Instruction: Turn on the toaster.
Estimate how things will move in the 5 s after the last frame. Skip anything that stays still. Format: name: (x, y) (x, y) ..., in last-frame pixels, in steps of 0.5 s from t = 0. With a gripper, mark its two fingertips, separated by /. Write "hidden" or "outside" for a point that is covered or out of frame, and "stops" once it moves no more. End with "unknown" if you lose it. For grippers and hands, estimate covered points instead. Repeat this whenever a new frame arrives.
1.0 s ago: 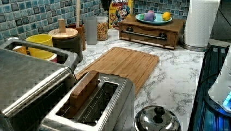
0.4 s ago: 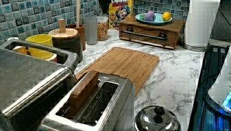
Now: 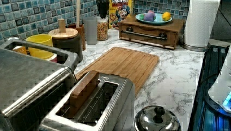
brown wooden toast slice: (84, 95) (84, 95) (84, 95) (84, 95) (84, 95) (84, 96) (84, 98) (83, 102) (82, 106) stops
black robot gripper: (102, 18)/(104, 18) (106, 31)/(109, 31) (106, 34)/(109, 34) (107, 45)/(110, 45) (110, 58)/(113, 58) (114, 71)/(117, 71) (118, 79)/(121, 79) (117, 84)/(119, 83) (115, 89)/(118, 88) (113, 91)/(116, 91) (113, 92)/(115, 91)

